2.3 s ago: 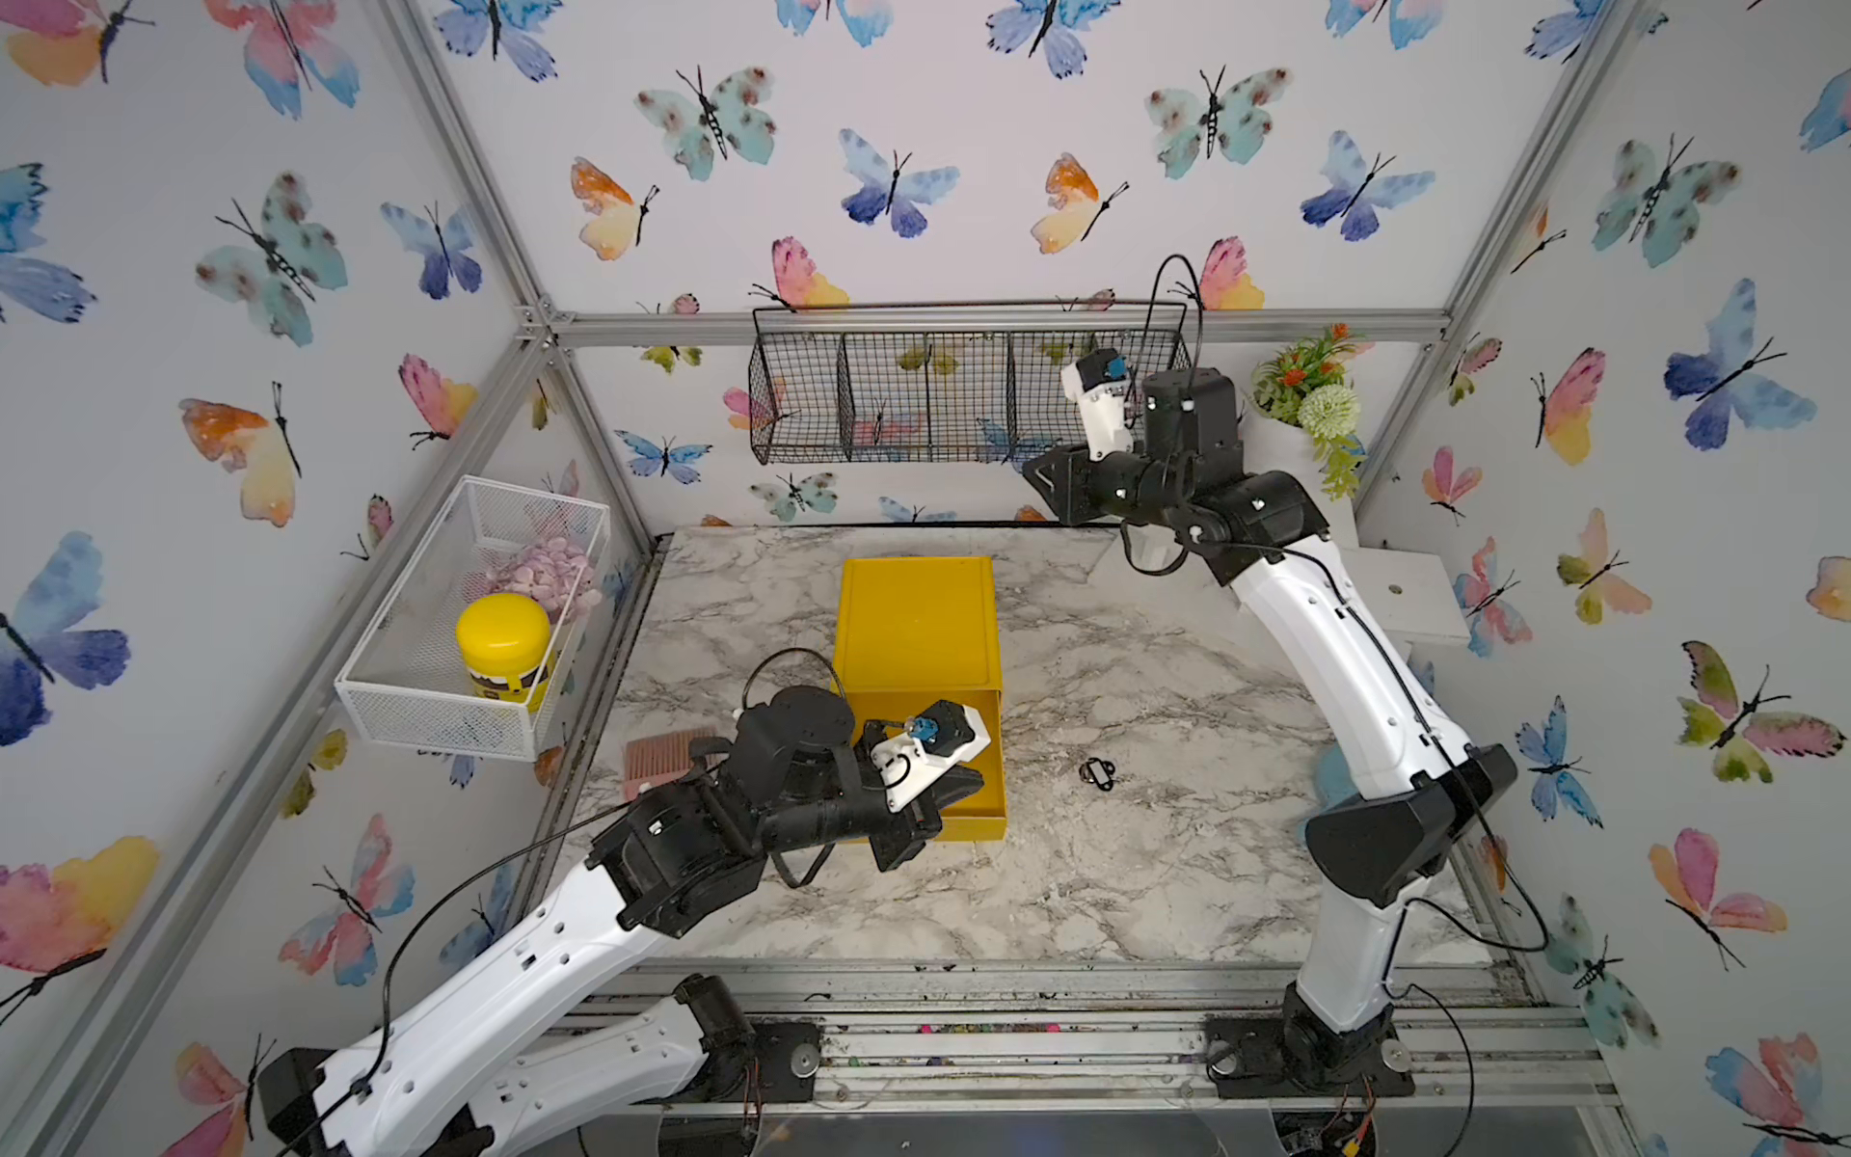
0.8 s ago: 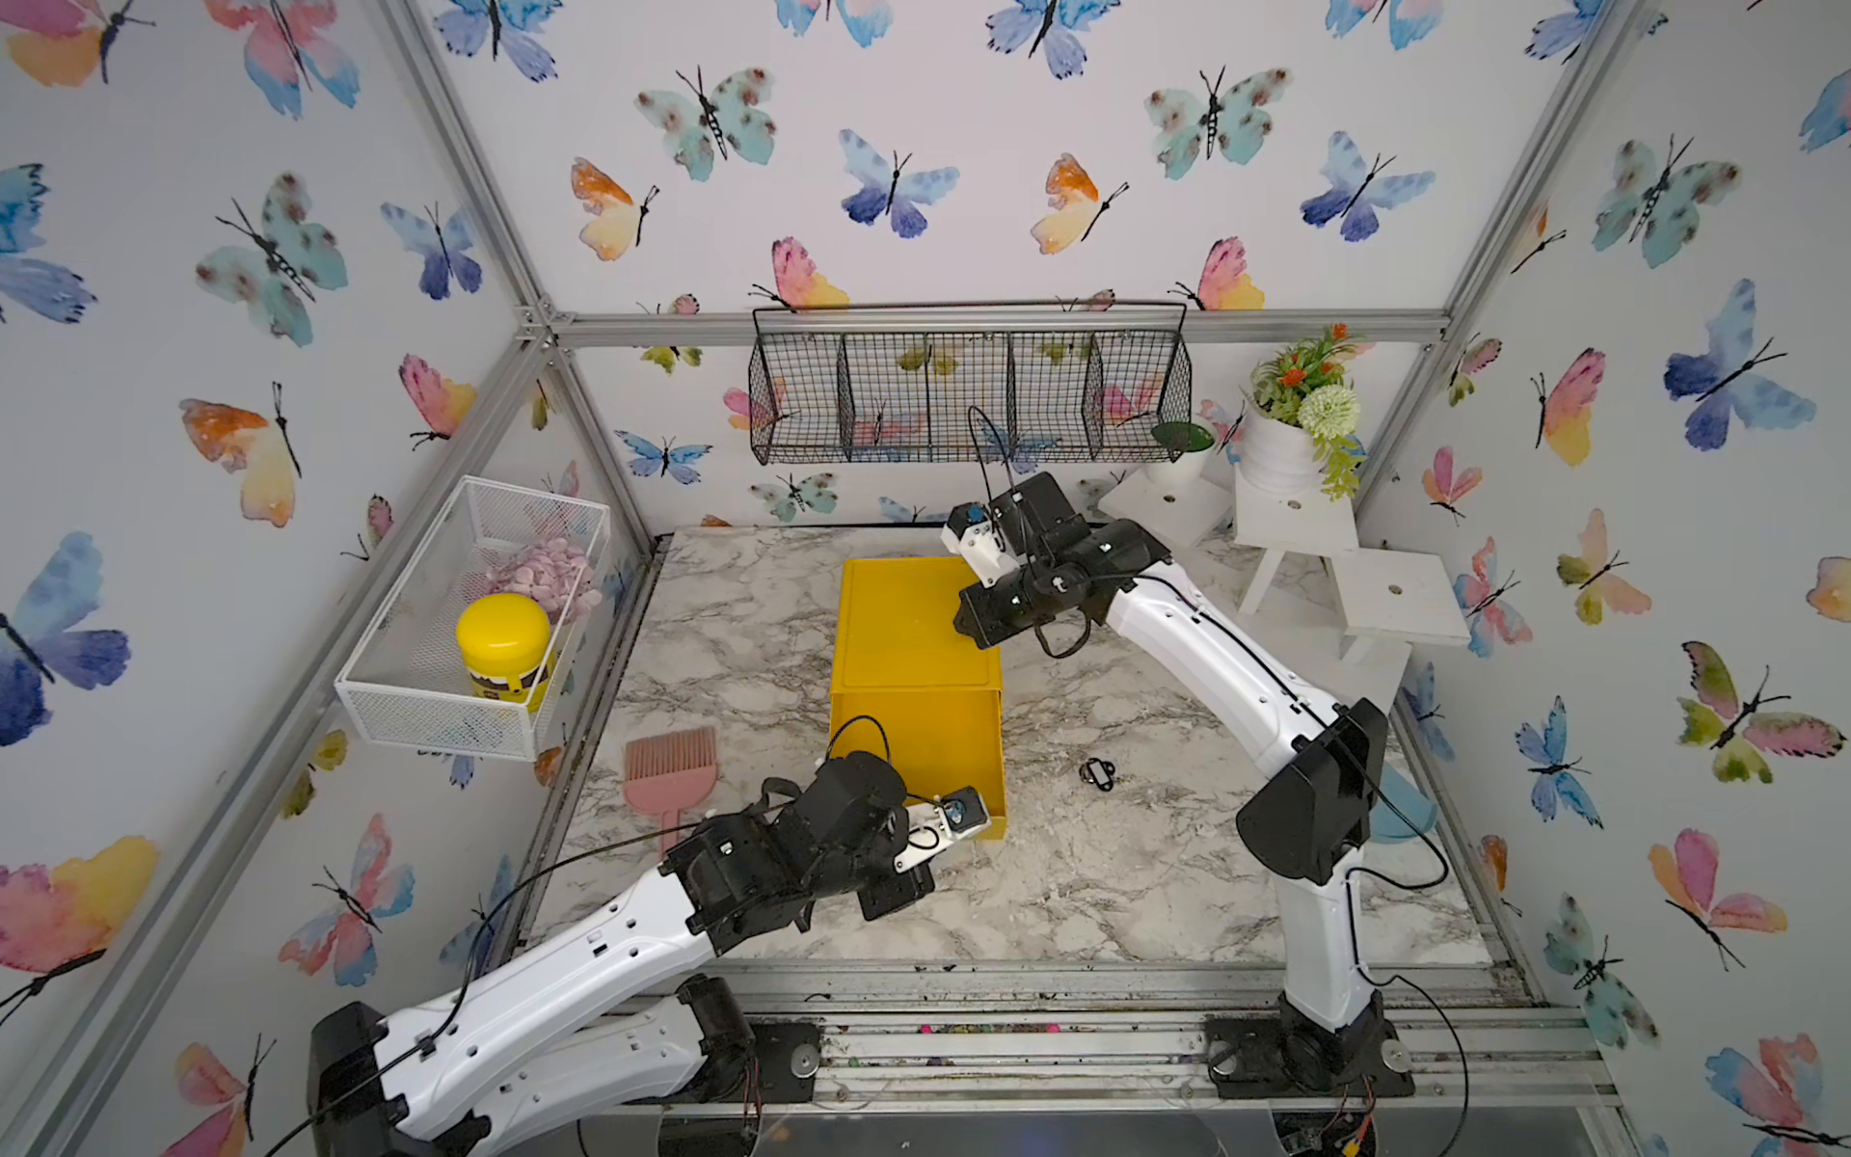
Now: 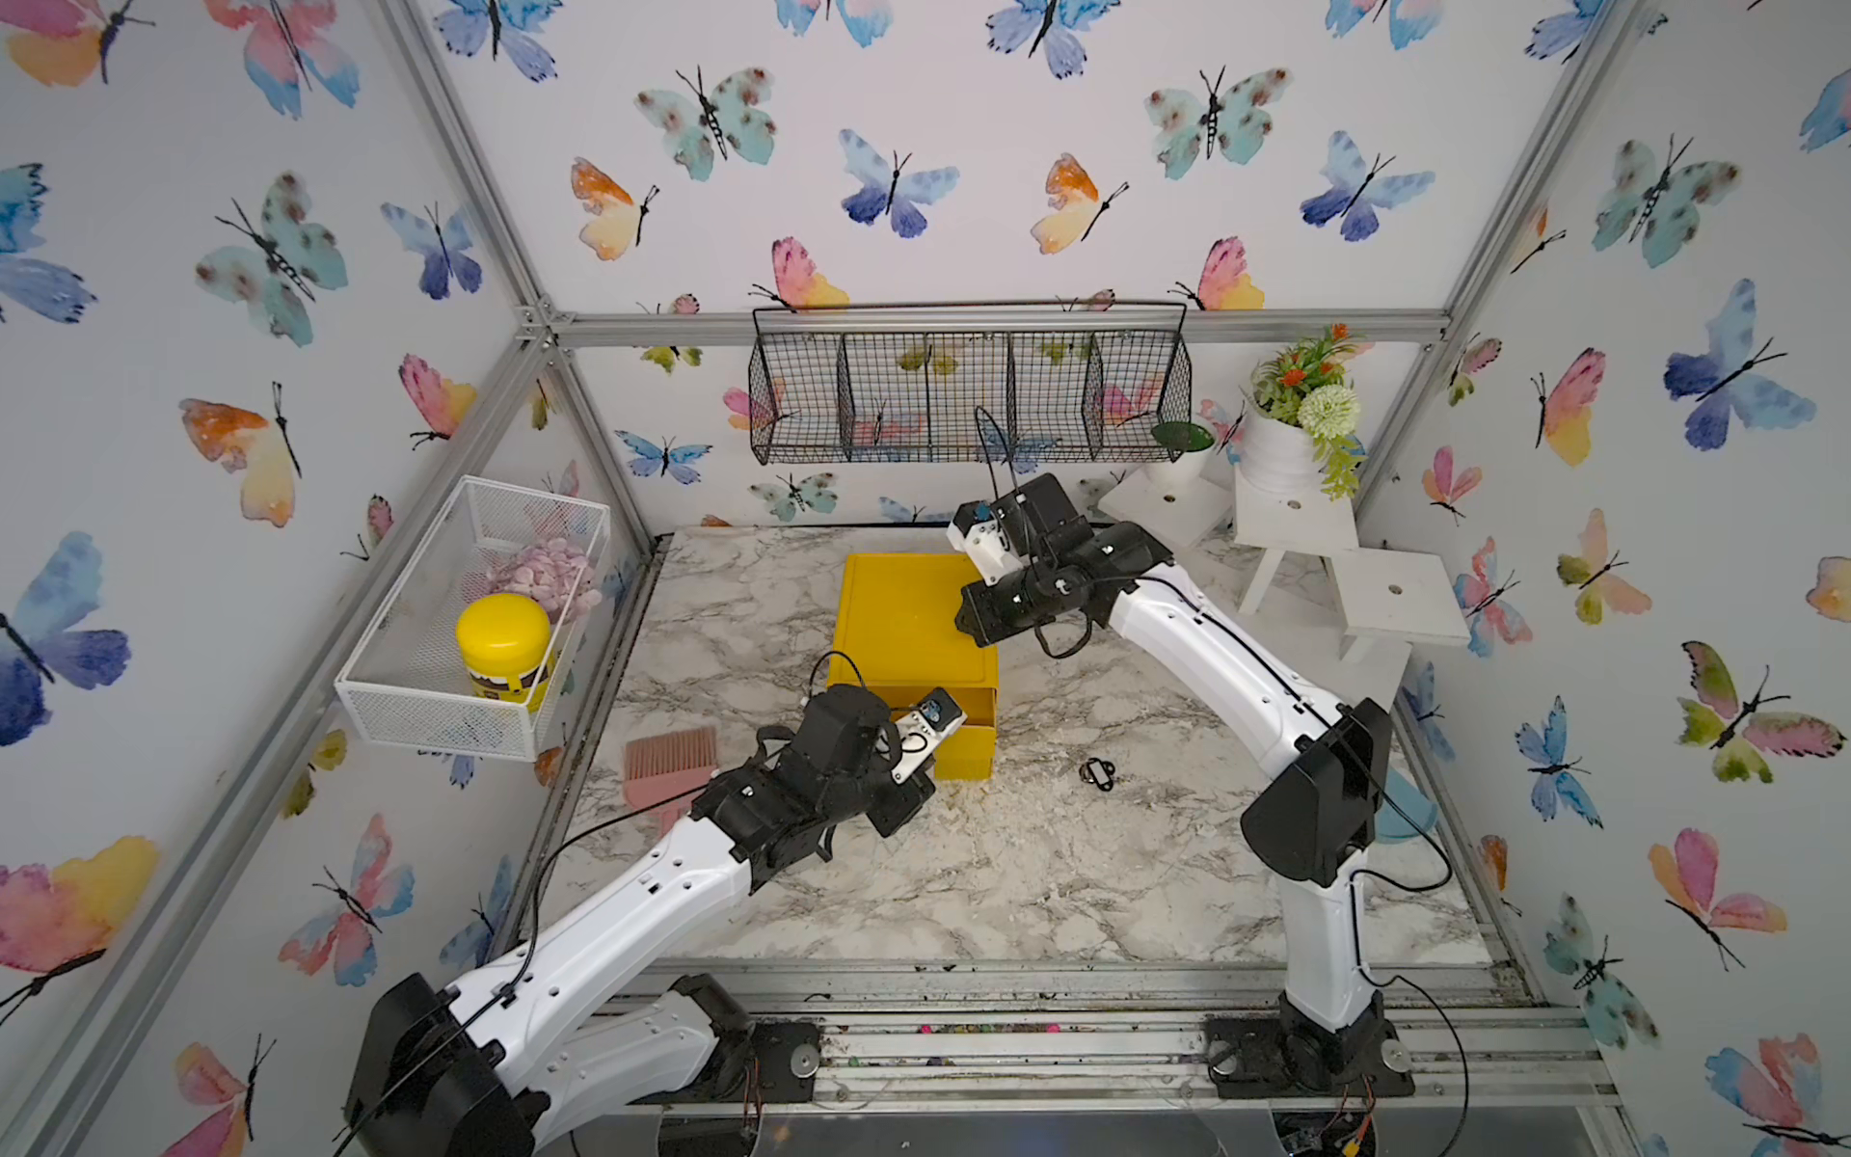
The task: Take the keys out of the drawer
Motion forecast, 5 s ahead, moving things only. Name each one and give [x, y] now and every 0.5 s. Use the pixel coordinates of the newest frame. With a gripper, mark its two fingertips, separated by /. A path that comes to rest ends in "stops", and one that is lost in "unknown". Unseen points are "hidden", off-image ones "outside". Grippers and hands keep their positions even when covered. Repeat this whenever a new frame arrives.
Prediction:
robot's left gripper: [927, 758]/[928, 759] [931, 722]/[932, 723] [929, 705]/[930, 705] [896, 730]/[921, 737] [886, 773]/[906, 768] [905, 754]/[925, 749] [913, 752]/[925, 749] [905, 750]/[922, 746] [904, 743]/[918, 739] [910, 739]/[912, 739] [900, 758]/[901, 758]

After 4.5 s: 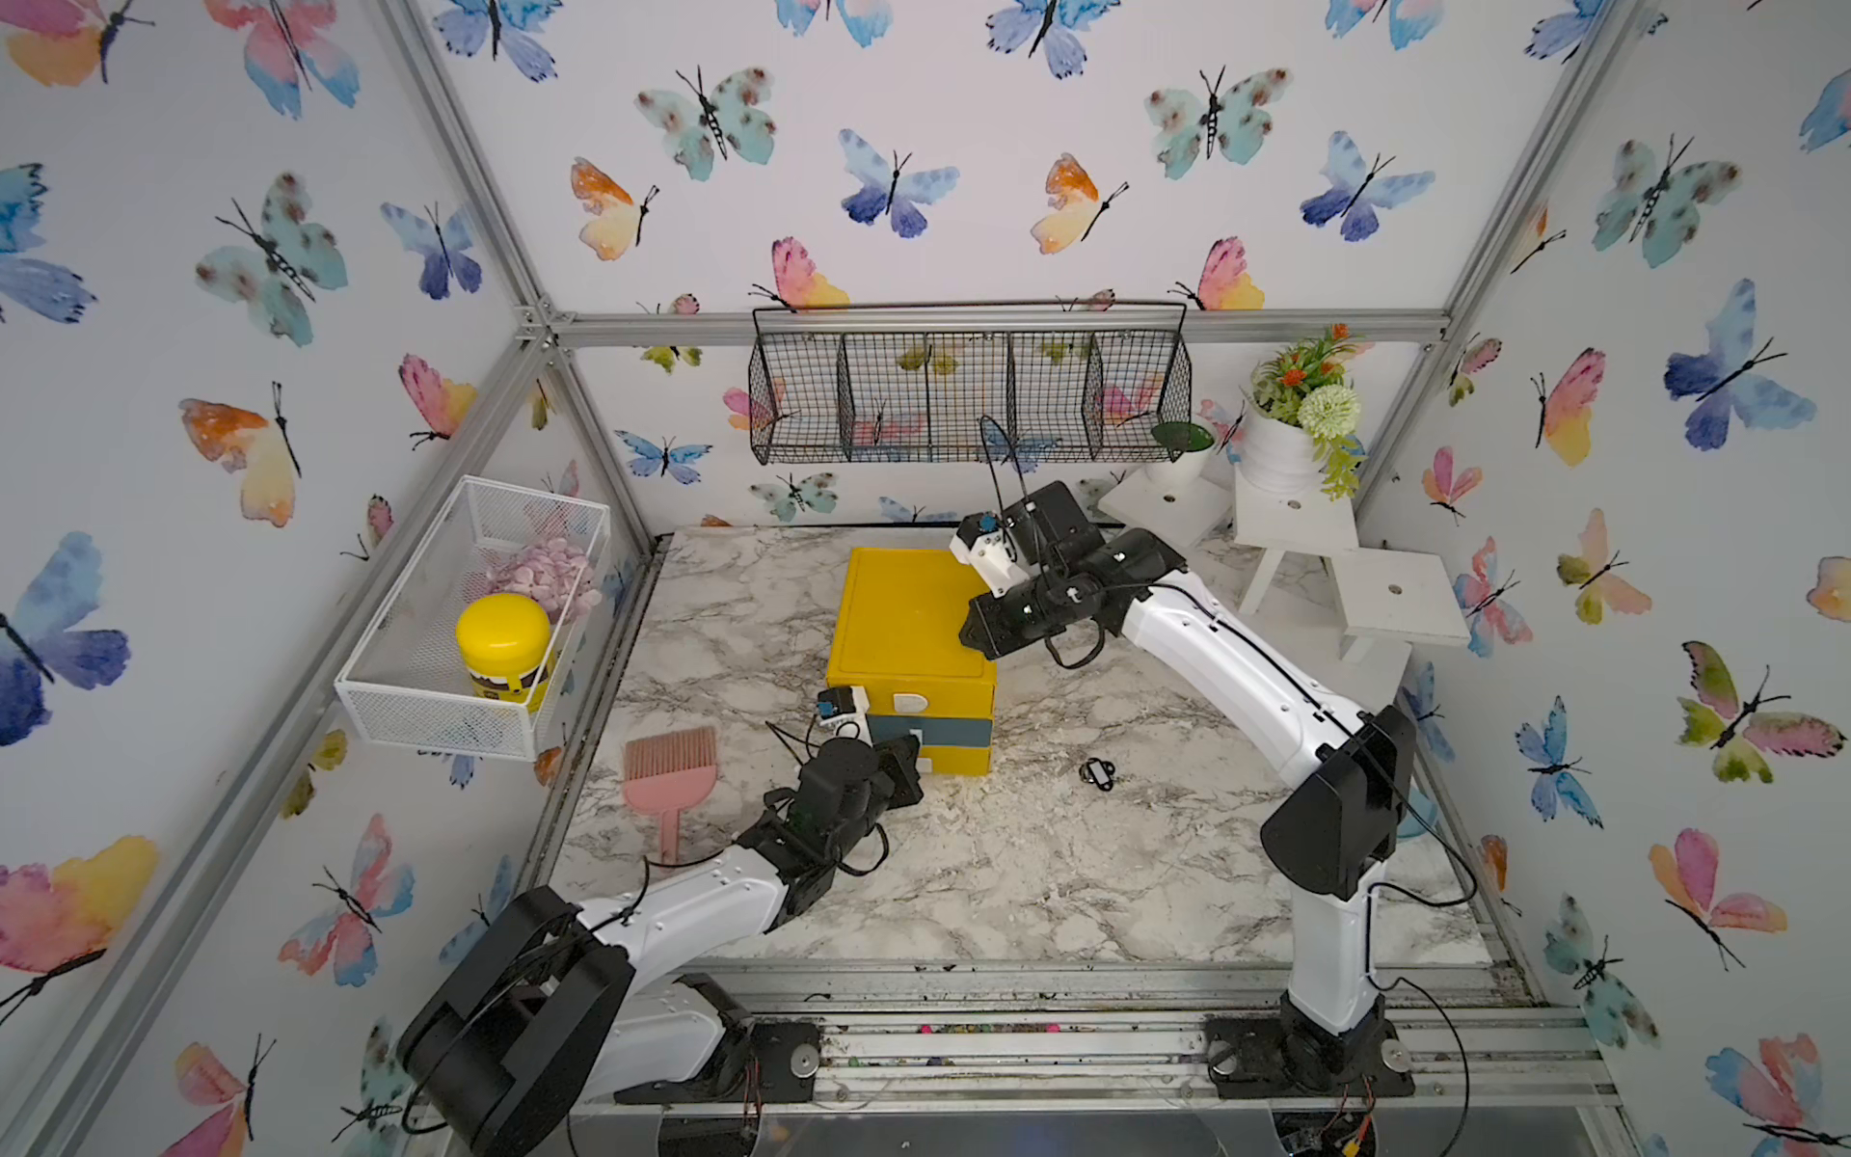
teal drawer: [911, 732] [908, 743] [902, 761] [901, 772] stops
robot's left gripper: [910, 739]/[912, 739] [900, 758]/[901, 758] [886, 797]/[887, 797] [890, 836]/[891, 836] [885, 841]/[886, 841] [870, 837]/[890, 835] [845, 774]/[885, 780] [800, 719]/[873, 735] [765, 741]/[840, 762] [758, 740]/[834, 767] [776, 741]/[849, 773]
robot's right gripper: [957, 638]/[963, 637] [959, 628]/[963, 626] [960, 631]/[963, 630] [956, 630]/[960, 629] [956, 628]/[959, 626] [951, 594]/[953, 593] [948, 605]/[956, 600] [938, 739]/[948, 724] [914, 765]/[921, 748] [911, 779]/[917, 764] [909, 777]/[915, 762]

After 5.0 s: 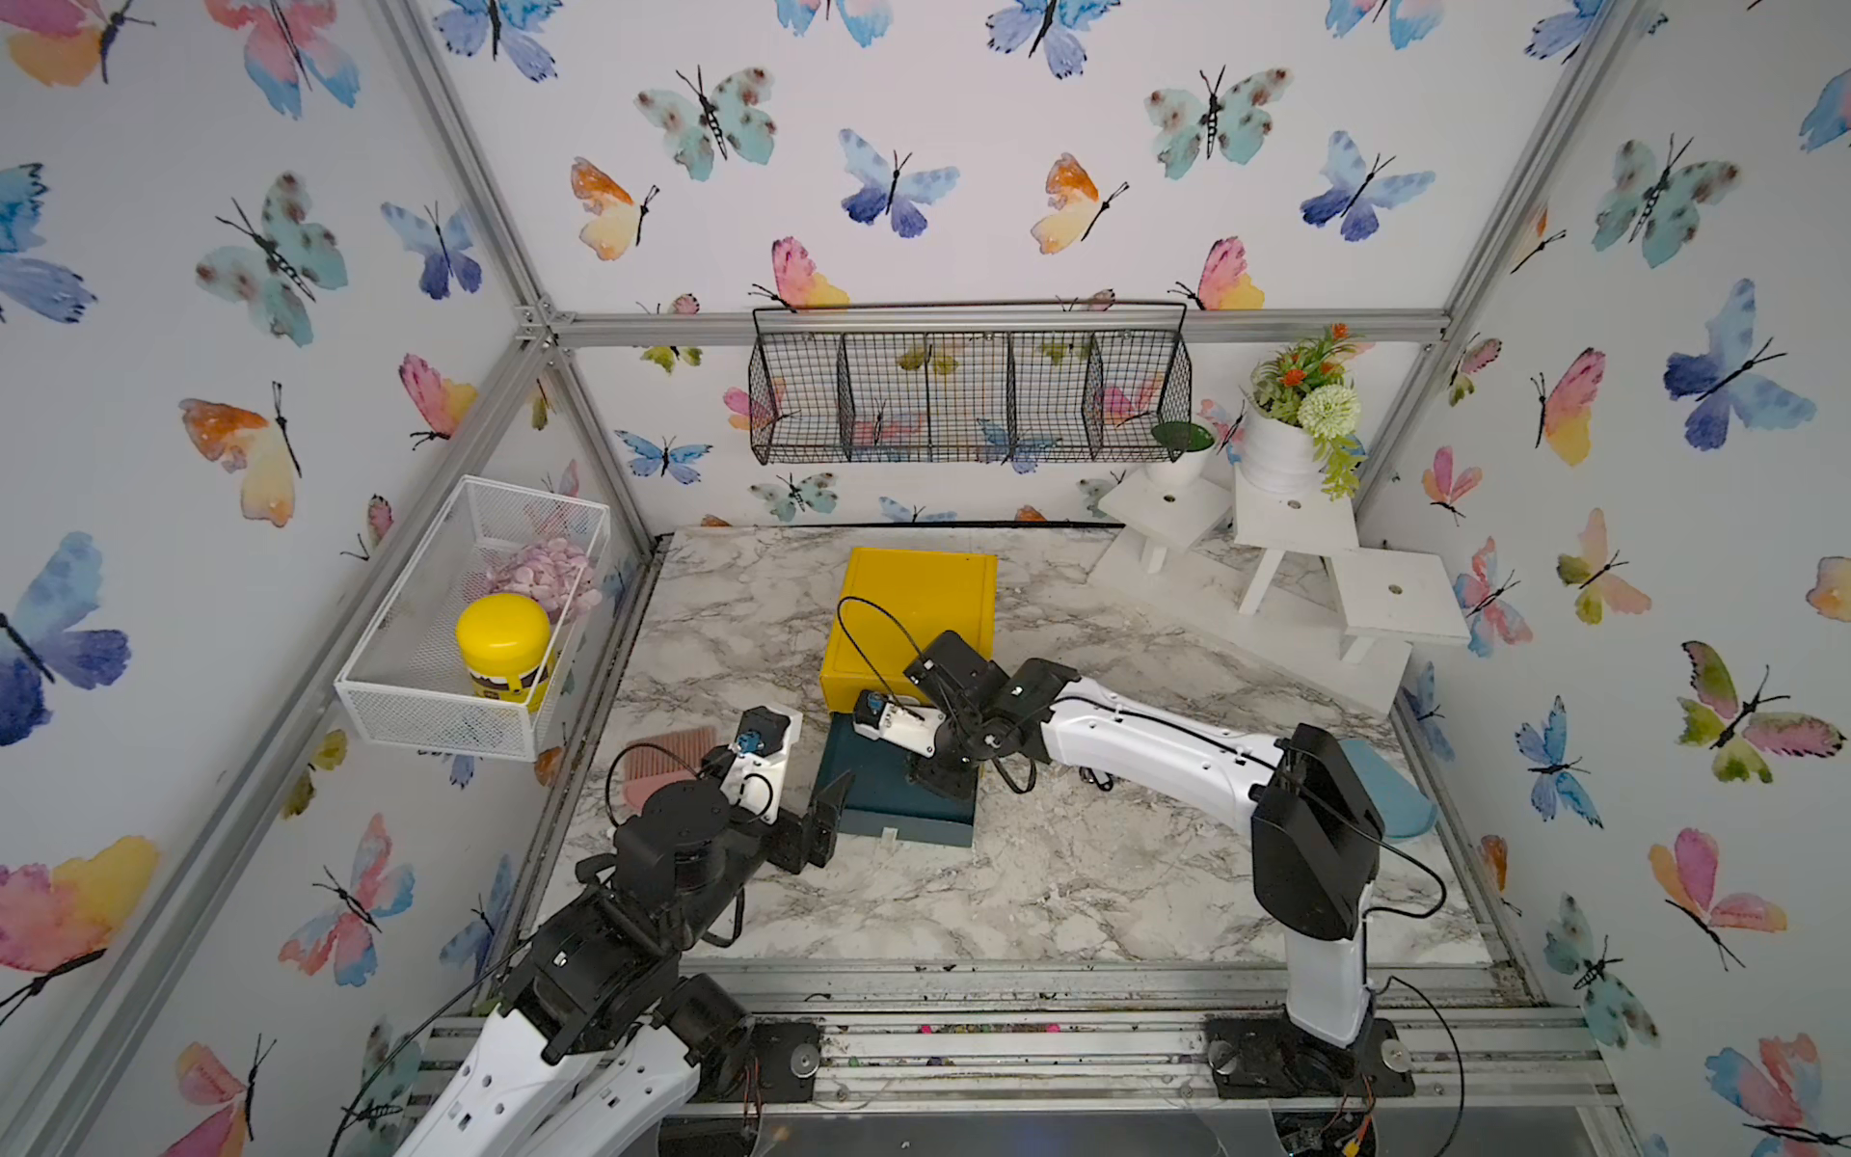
robot's left gripper: [776, 741]/[849, 773] [781, 735]/[854, 770] [782, 735]/[854, 770] [782, 734]/[855, 769] [785, 729]/[857, 766] [793, 723]/[864, 762] [833, 697]/[897, 745] [884, 662]/[942, 713] [932, 671]/[981, 727] [941, 679]/[987, 737] [939, 681]/[985, 741]
robot's right gripper: [909, 777]/[915, 762] [907, 778]/[912, 765] [907, 780]/[913, 766] [912, 778]/[914, 774] [899, 754]/[900, 752] [900, 735]/[901, 733] [925, 706]/[926, 705] [992, 710]/[993, 708] [1066, 744]/[1068, 743] [1072, 830]/[1074, 829] [1054, 851]/[1057, 850]

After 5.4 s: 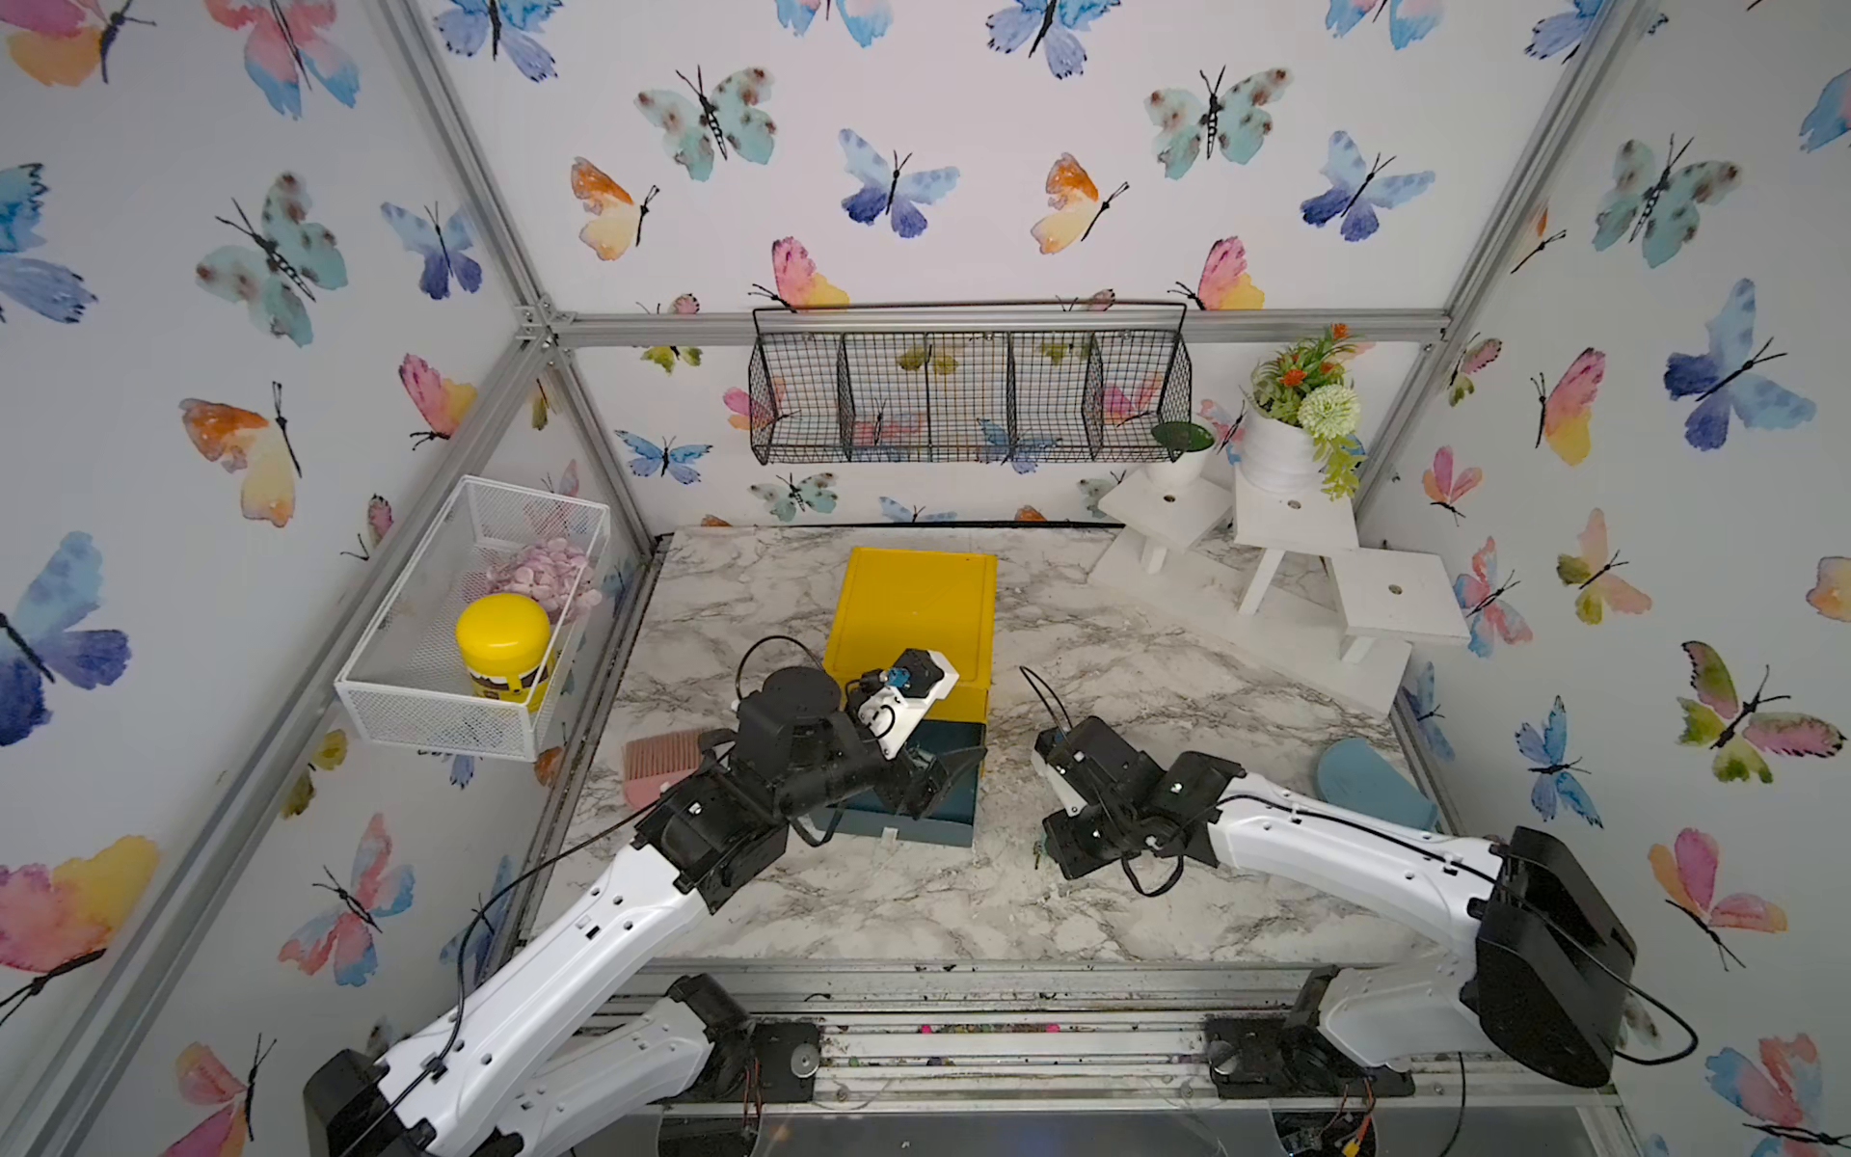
robot's left gripper: [937, 690]/[982, 749] [884, 685]/[940, 745] [827, 707]/[887, 764] [787, 733]/[848, 785] [787, 760]/[843, 814] [797, 768]/[850, 826] stops
robot's right gripper: [1048, 847]/[1060, 842] [1020, 752]/[1033, 747] [962, 704]/[974, 694] [941, 721]/[944, 715] [914, 730]/[916, 724] [917, 735]/[919, 729] [913, 746]/[914, 740] [921, 762]/[923, 755] [910, 773]/[912, 766] [903, 767]/[909, 746] [895, 766]/[905, 739]

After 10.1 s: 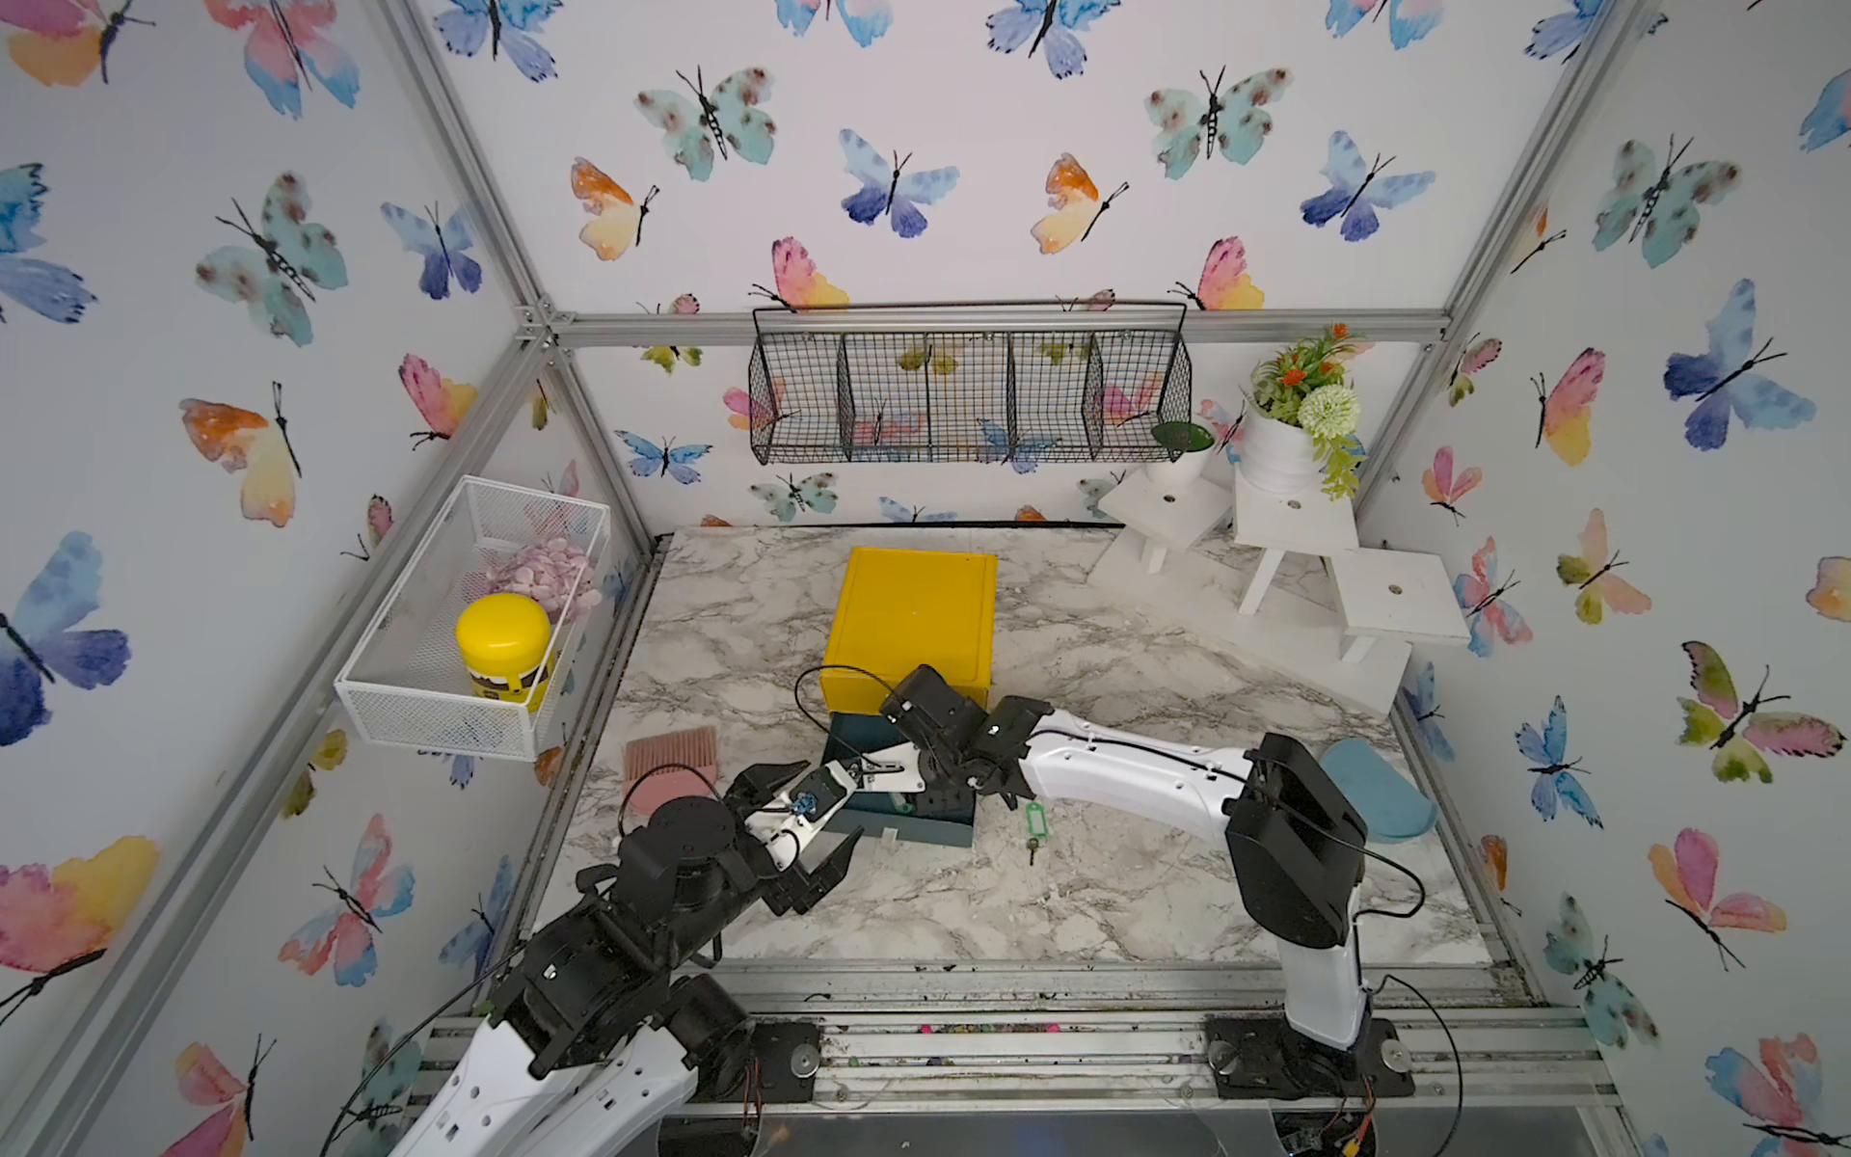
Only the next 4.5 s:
robot's left gripper: [808, 768]/[859, 830] [810, 770]/[861, 832] [813, 771]/[863, 834] [814, 772]/[863, 835] [814, 772]/[864, 834] [814, 772]/[864, 834] [815, 770]/[866, 832] [832, 734]/[882, 797] [909, 711]/[948, 777] [980, 741]/[1012, 812]
robot's right gripper: [907, 781]/[906, 755] [903, 783]/[900, 758] [898, 783]/[896, 767] [896, 777]/[895, 769] [893, 772]/[893, 770] [885, 761]/[885, 759] [884, 742]/[884, 740] [904, 702]/[904, 700] [1007, 731]/[1009, 730] [1046, 813]/[1047, 812]

